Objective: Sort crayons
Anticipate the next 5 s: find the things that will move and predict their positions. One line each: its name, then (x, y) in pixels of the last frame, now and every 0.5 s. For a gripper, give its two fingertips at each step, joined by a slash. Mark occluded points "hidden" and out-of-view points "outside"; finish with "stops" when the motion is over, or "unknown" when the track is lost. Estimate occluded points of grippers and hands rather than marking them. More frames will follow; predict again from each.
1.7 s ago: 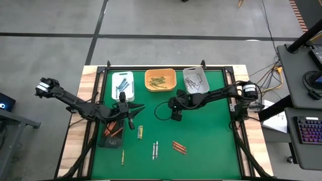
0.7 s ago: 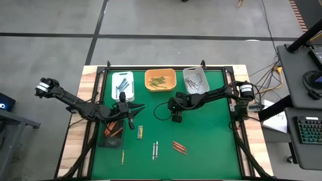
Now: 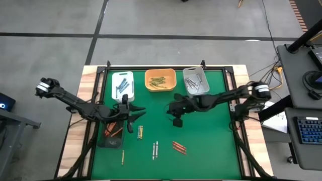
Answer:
blue crayon: hidden hidden (158, 115) (158, 115) (150, 103) hidden hidden hidden hidden hidden hidden
robot's left gripper: (146, 109)/(146, 111) (152, 111)/(154, 117) (159, 113)/(160, 119) (161, 114)/(161, 114) (152, 101)/(152, 101) (134, 86)/(134, 86) (122, 84)/(122, 84) (121, 85)/(122, 85) (121, 86)/(122, 87) (131, 83)/(132, 84) (142, 90)/(143, 91)
robot's right gripper: (167, 112)/(167, 112) (162, 113)/(162, 113) (158, 114)/(158, 114) (158, 114)/(158, 114) (161, 104)/(162, 99) (163, 103)/(163, 98) (163, 103)/(164, 98) (163, 103)/(164, 99) (163, 104)/(164, 99) (167, 107)/(168, 103) (174, 109)/(175, 106)

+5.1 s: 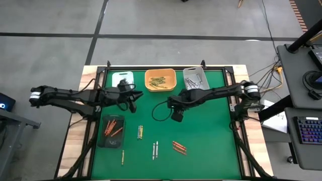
robot's left gripper: (142, 92)/(143, 93) (143, 95)/(143, 96) (143, 94)/(143, 95) (143, 94)/(143, 95) (143, 93)/(144, 95) (144, 92)/(145, 93) (144, 92)/(145, 93) (144, 91)/(145, 93) (144, 91)/(145, 93) (144, 92)/(145, 94) (145, 99)/(145, 101)
robot's right gripper: (176, 109)/(178, 105) (178, 106)/(179, 103) (175, 106)/(176, 103) (175, 107)/(176, 105) (174, 108)/(174, 108) (161, 97)/(161, 96) (158, 81)/(158, 81) (159, 78)/(159, 78) (160, 79)/(160, 78) (161, 82)/(161, 80) (167, 106)/(167, 104)

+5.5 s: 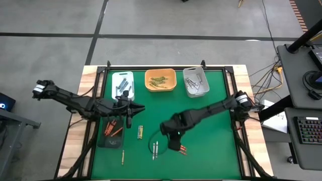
orange crayon: (179, 145) hidden hidden hidden hidden hidden hidden hidden (171, 118) (168, 118) (166, 118)
robot's left gripper: (145, 107)/(145, 108) (145, 108)/(145, 110) (145, 108)/(145, 110) (145, 108)/(145, 110) (145, 108)/(145, 110) (145, 108)/(145, 110) (145, 109)/(145, 111) (145, 110)/(145, 112) (148, 111)/(148, 113) (158, 118)/(158, 120) (161, 111)/(161, 118)
robot's right gripper: (173, 138)/(173, 136) (182, 149)/(183, 146) (177, 145)/(179, 141) (178, 145)/(180, 142) (178, 145)/(180, 142) (179, 143)/(180, 140) (180, 141)/(181, 138) (180, 136)/(180, 136) (173, 122)/(173, 121) (169, 118)/(169, 118) (165, 119)/(165, 119)

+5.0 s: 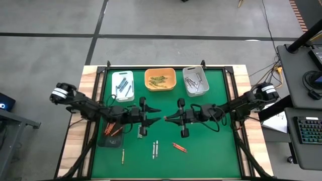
orange crayon: (166, 118) (165, 118) (164, 122) (162, 124) (161, 124) (162, 125) hidden hidden hidden hidden hidden
robot's left gripper: (161, 111)/(161, 118) (166, 114)/(166, 120) (166, 116)/(166, 116) (165, 119)/(165, 119) (159, 120)/(158, 123) (162, 119)/(161, 125) (161, 121)/(160, 126) (160, 122)/(160, 122) (159, 120)/(159, 120) (138, 124)/(138, 124) (109, 129)/(109, 129)
robot's right gripper: (165, 119)/(165, 119) (164, 118)/(164, 118) (164, 119)/(164, 116) (166, 114)/(166, 110) (169, 115)/(170, 111) (171, 116)/(171, 113) stops

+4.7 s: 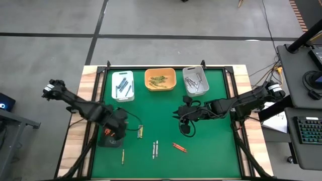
robot's left gripper: (121, 125)/(121, 125) (109, 130)/(109, 130) (108, 128)/(110, 130) (124, 129)/(125, 132) (139, 127)/(140, 130) (145, 126)/(146, 128) (136, 127)/(138, 128) stops
robot's right gripper: (173, 116)/(173, 114) (173, 116)/(173, 114) (173, 117)/(173, 115) (177, 135)/(177, 133) (185, 137)/(186, 136) (195, 132)/(195, 130) (193, 129)/(194, 127) stops

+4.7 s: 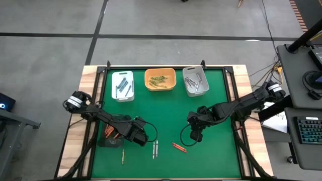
blue crayon: hidden hidden hidden hidden hidden hidden (154, 120) (144, 98) hidden hidden hidden
robot's left gripper: (137, 126)/(140, 129) (136, 126)/(139, 129) (136, 127)/(139, 130) (136, 128)/(138, 131) (137, 129)/(138, 129) (139, 128)/(139, 128) (151, 119)/(151, 119) (149, 100)/(149, 100) (125, 77)/(125, 77) (121, 78)/(123, 79) (125, 80)/(127, 81)
robot's right gripper: (192, 129)/(192, 127) (191, 129)/(192, 127) (191, 129)/(192, 127) (191, 129)/(192, 127) (191, 129)/(192, 127) (191, 129)/(192, 127) (182, 131)/(182, 129) (172, 126)/(172, 123) (169, 118)/(169, 115) stops

